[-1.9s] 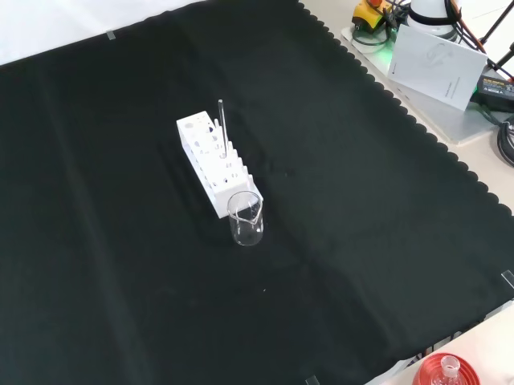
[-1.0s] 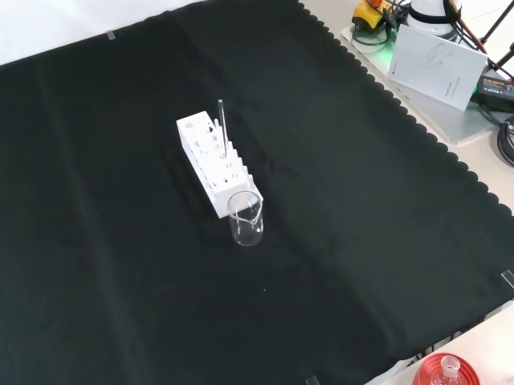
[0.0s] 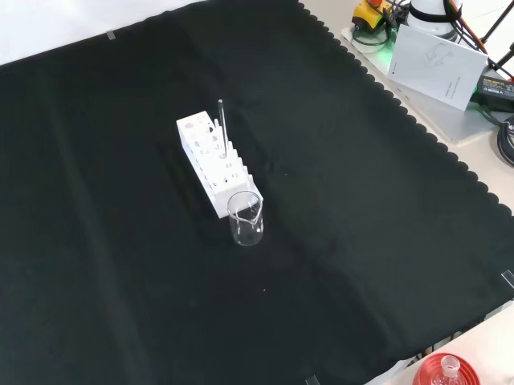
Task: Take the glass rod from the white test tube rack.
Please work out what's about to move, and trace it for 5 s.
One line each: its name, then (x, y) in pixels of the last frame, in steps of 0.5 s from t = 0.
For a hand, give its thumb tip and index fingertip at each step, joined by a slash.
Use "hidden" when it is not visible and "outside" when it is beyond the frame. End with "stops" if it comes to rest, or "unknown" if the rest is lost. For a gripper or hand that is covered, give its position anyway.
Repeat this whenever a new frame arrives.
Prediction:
white five-fingered robot hand: outside outside outside outside outside (267, 11)/(195, 0) (267, 28)/(196, 17) (266, 51)/(196, 43) (265, 70)/(197, 66) (267, 85)/(200, 85) (263, 104)/(200, 109)

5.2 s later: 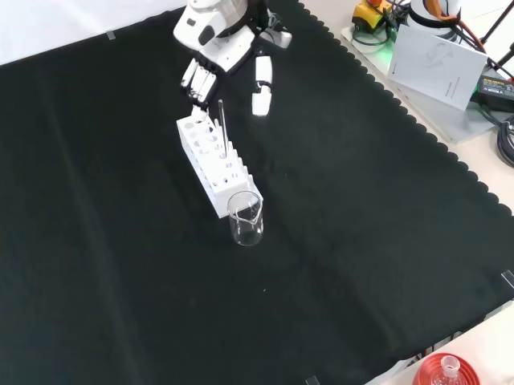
clear glass rod: (224, 147) (224, 147) (224, 147) (224, 147) (224, 147) (224, 147) (224, 147) (223, 147) (223, 145) (223, 138) (224, 130)
white five-fingered robot hand: (259, 112)/(198, 120) (244, 114)/(190, 122) (239, 111)/(191, 117) (238, 115)/(196, 120) (235, 118)/(202, 122) (234, 118)/(207, 123) (233, 120)/(206, 124) (228, 121)/(214, 123) (228, 118)/(216, 121) (228, 110)/(216, 113) (229, 102)/(217, 104)

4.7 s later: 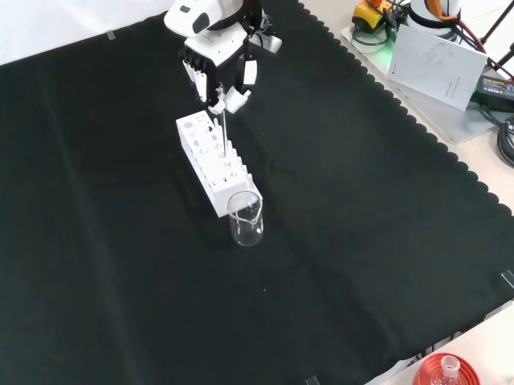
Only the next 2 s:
clear glass rod: (224, 136) (224, 125) (223, 112) (227, 103) (230, 95)
white five-fingered robot hand: (229, 108)/(217, 111) (229, 97)/(218, 99) (229, 83)/(217, 86) (234, 72)/(222, 74) (239, 63)/(226, 64)

